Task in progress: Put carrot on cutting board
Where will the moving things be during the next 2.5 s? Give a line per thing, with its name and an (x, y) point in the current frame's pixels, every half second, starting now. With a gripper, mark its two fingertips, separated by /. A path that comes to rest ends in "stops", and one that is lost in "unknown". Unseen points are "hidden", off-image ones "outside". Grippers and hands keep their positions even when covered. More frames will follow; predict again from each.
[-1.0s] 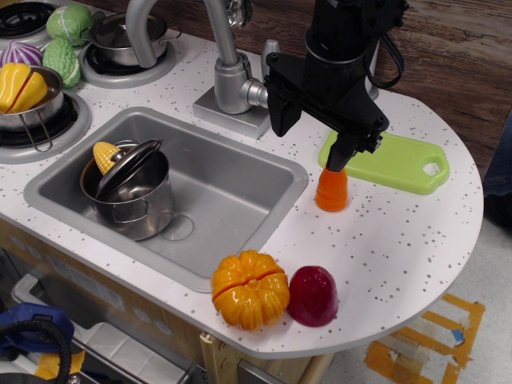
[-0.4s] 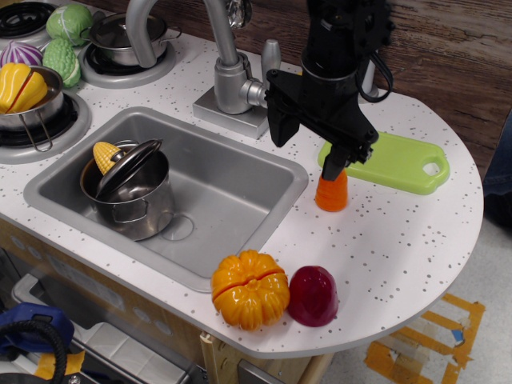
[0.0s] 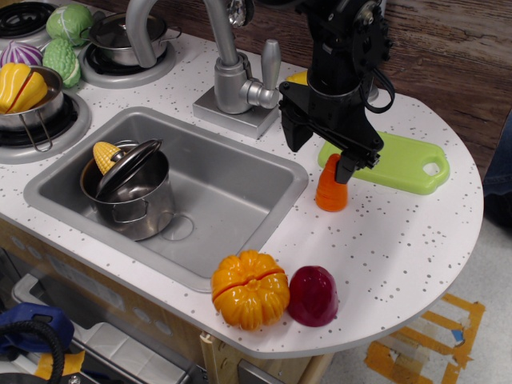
orange toy carrot: (332, 186) (334, 180) (337, 174) (343, 162) (366, 128) (375, 134)
black robot gripper: (294, 150)/(342, 182) (304, 157)/(344, 183) (313, 163)/(347, 184) (325, 161)/(354, 178) (350, 127)/(378, 144) (358, 134)/(387, 151)

